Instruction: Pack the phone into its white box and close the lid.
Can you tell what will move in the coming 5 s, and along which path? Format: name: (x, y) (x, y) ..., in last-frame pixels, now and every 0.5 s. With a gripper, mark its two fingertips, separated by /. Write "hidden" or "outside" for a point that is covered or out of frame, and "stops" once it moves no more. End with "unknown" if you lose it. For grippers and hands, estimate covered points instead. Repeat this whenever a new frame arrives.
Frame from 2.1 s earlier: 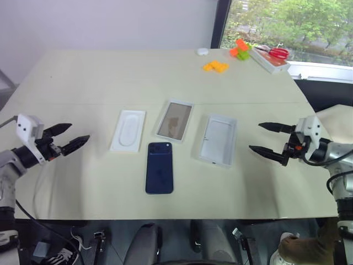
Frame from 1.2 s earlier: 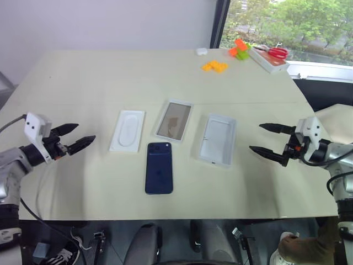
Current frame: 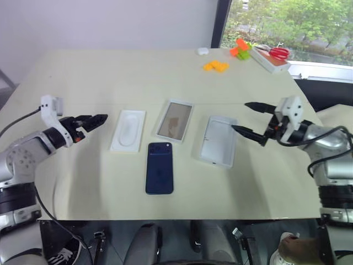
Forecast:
white molded insert tray: (128, 130) (128, 130) (130, 130) (132, 128) (133, 119) (134, 118) stops
white box base with brown interior: (174, 121) (174, 121) (174, 121) (174, 121) (174, 121) (174, 121) (174, 121) (174, 120) (176, 117) (181, 118) (184, 124)
left gripper: (93, 116)/(108, 115) (111, 124)/(120, 118) (120, 129)/(125, 123) (125, 133)/(126, 126) (123, 120)/(125, 116) (124, 119)/(126, 115) stops
right gripper: (244, 104)/(231, 126) (211, 115)/(203, 141) (208, 117)/(200, 142) (208, 118)/(199, 143) (204, 117)/(195, 142) (185, 118)/(177, 142) (169, 126)/(165, 145) (171, 134)/(168, 146) (176, 138)/(175, 142) (183, 139)/(182, 143) (187, 145)/(186, 149)

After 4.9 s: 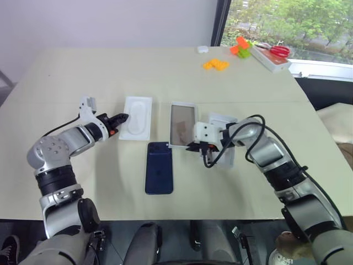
white molded insert tray: (136, 118) (136, 120) (136, 120) (137, 120) (159, 109) (179, 117) (185, 121) stops
white box base with brown interior: (184, 125) (185, 123) (186, 123) (187, 124) (192, 125) (189, 124) stops
white box lid: (221, 140) (221, 140) (224, 140) (227, 140) (230, 142) (226, 140) stops
left gripper: (127, 119)/(129, 115) (127, 120)/(129, 117) (127, 120)/(129, 117) (127, 120)/(130, 117) (148, 110)/(150, 106) (175, 119)/(170, 114) (183, 121)/(176, 118) (186, 121)/(179, 117) (182, 124)/(183, 116) (185, 119)/(194, 108) (183, 119)/(195, 109)
right gripper: (187, 145)/(185, 150) (188, 144)/(186, 147) (189, 142)/(188, 149) (190, 140)/(190, 154) (195, 106)/(189, 121) (224, 116)/(218, 140) (222, 114)/(215, 137) (222, 114)/(215, 136) (221, 113)/(214, 136) (219, 112)/(212, 135) (219, 109)/(210, 132)

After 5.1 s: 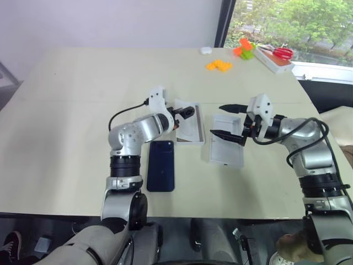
left gripper: (183, 119)/(194, 110) (181, 114)/(178, 106) (198, 125)/(191, 120) (198, 123)/(191, 118) (195, 121)/(188, 116) (198, 130)/(191, 125) (202, 130)/(196, 124) (182, 125)/(179, 120) (155, 119)/(158, 115) (128, 132)/(134, 129) (134, 160)/(144, 154)
right gripper: (218, 108)/(210, 131) (219, 108)/(210, 131) (218, 107)/(209, 130) (219, 106)/(210, 129) (220, 106)/(210, 129) (221, 107)/(211, 129) (221, 107)/(211, 129) (217, 107)/(207, 131) (211, 107)/(202, 132) (190, 121)/(183, 143) (175, 155)/(173, 156)

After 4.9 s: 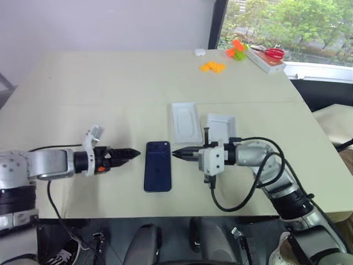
white molded insert tray: (186, 123) (188, 123) (188, 125) (187, 125) (185, 124) (186, 123) (186, 123) (187, 122) (190, 123) (186, 124) (181, 138)
white box base with brown interior: (187, 124) (187, 124) (187, 124) (187, 124) (187, 124) (187, 124) (187, 124) (187, 124) (190, 124) (186, 125) (181, 139)
dark blue phone: (158, 166) (160, 166) (161, 167) (161, 163) (158, 162) (154, 153) (148, 142) (146, 134) (149, 134) (149, 135) (139, 130)
left gripper: (131, 159)/(141, 153) (145, 165)/(157, 156) (149, 166)/(161, 158) (157, 166)/(168, 159) (158, 166)/(169, 161) (154, 157)/(160, 153) (147, 146)/(152, 142) (143, 139)/(147, 135) (146, 139)/(149, 135) (147, 141)/(151, 137) (137, 135)/(141, 131)
right gripper: (174, 152)/(172, 153) (181, 167)/(179, 168) (175, 167)/(174, 168) (175, 165)/(173, 166) (173, 164)/(171, 165) (177, 151)/(175, 160) (181, 135)/(181, 154) (183, 127)/(184, 152) (185, 137)/(186, 158) (185, 140)/(185, 147) (177, 156)/(175, 163)

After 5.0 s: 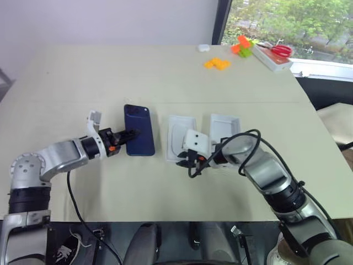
white molded insert tray: (181, 138) (177, 140) (177, 141) (174, 141) (175, 141) (175, 141) (173, 142) (173, 142) (172, 142) hidden hidden
white box base with brown interior: (181, 139) (177, 140) (177, 142) (174, 142) stops
dark blue phone: (139, 130) (142, 130) (148, 134) (167, 137) (168, 138) (175, 140) (174, 141) stops
left gripper: (137, 135)/(141, 131) (140, 135)/(144, 131) (147, 139)/(150, 135) (163, 141)/(167, 138) (164, 142)/(167, 139) (168, 143)/(174, 139) (169, 143)/(183, 134) (167, 142)/(181, 134) (161, 136)/(176, 129) (155, 131)/(170, 125) (156, 140)/(168, 134)
right gripper: (177, 156)/(175, 163) (172, 149)/(168, 161) (172, 134)/(166, 156) (202, 116)/(194, 140) (209, 111)/(199, 135) (208, 110)/(198, 134) (207, 110)/(197, 135) (207, 109)/(196, 134) (205, 109)/(195, 134) (200, 111)/(191, 133) (193, 121)/(186, 135)

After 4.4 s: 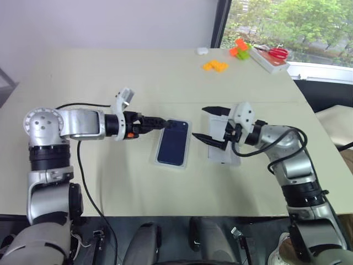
white box base with brown interior: (173, 143) (173, 143) (172, 143) (172, 143) (172, 143) (174, 143) (174, 143) (179, 145) (186, 147) stops
dark blue phone: (173, 142) (173, 143) (173, 143) (172, 143) (172, 143) (174, 143) (174, 143) (179, 145) (185, 147) stops
white box lid: (223, 139) (223, 139) (223, 139) (222, 139) (222, 139) (224, 139) (224, 139) (226, 140) (230, 140) stops
left gripper: (154, 129)/(170, 124) (156, 138)/(168, 132) (157, 148)/(167, 140) (156, 153)/(162, 144) (147, 123)/(161, 124) (137, 129)/(145, 132) (150, 146)/(154, 145) (160, 152)/(163, 153) (168, 156)/(171, 157) (167, 155)/(170, 156) (163, 151)/(167, 153)
right gripper: (202, 109)/(191, 133) (195, 119)/(187, 135) (188, 128)/(183, 136) (184, 128)/(181, 130) (198, 105)/(183, 122) (196, 126)/(191, 136) (192, 143)/(191, 144) (195, 147)/(194, 148) (203, 151)/(201, 152) (202, 153)/(200, 155) (203, 147)/(200, 150)

